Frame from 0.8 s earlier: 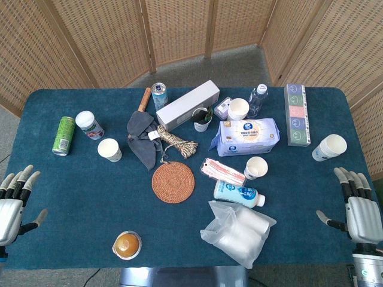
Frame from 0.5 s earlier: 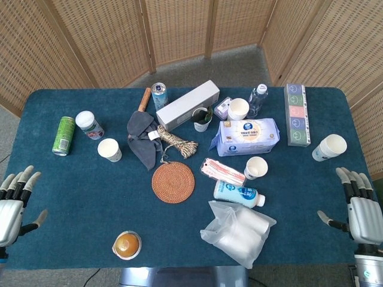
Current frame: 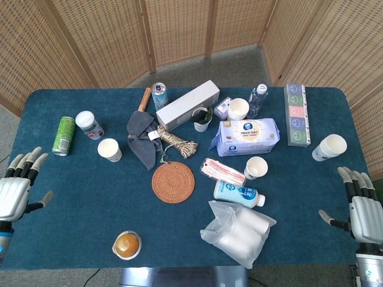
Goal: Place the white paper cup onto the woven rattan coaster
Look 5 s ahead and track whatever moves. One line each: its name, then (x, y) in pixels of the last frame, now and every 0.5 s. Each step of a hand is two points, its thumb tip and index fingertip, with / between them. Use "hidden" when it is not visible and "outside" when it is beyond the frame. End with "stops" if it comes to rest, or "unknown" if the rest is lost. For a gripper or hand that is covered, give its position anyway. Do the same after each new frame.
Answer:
white paper cup: (109, 150) (109, 150) (109, 150) (109, 150) (111, 150) (126, 153) (149, 160) (170, 171) (173, 175) stops
left robot hand: (51, 192)/(47, 154) (77, 177)/(79, 142) (100, 165)/(108, 133) (109, 163)/(117, 132) (113, 160)/(121, 130) (126, 162)/(135, 132) (148, 169)/(158, 138) (168, 179)/(181, 149) (171, 184)/(185, 154) (170, 185)/(184, 156) (166, 186)/(181, 158)
right robot hand: (320, 210)/(339, 168) (324, 209)/(345, 166) (327, 207)/(351, 165) (329, 207)/(352, 165) (328, 208)/(351, 165) (326, 208)/(348, 166) stops

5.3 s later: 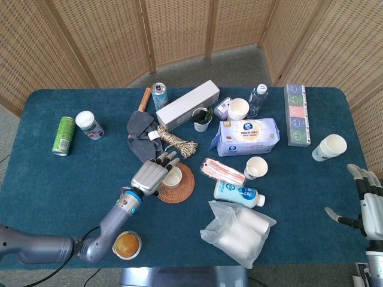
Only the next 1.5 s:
left robot hand: (164, 187)/(178, 159) (147, 178)/(159, 145) (87, 183)/(90, 147) (47, 200)/(39, 163)
right robot hand: (326, 207)/(348, 164) (323, 209)/(344, 166) (321, 210)/(341, 167) (319, 210)/(338, 167)

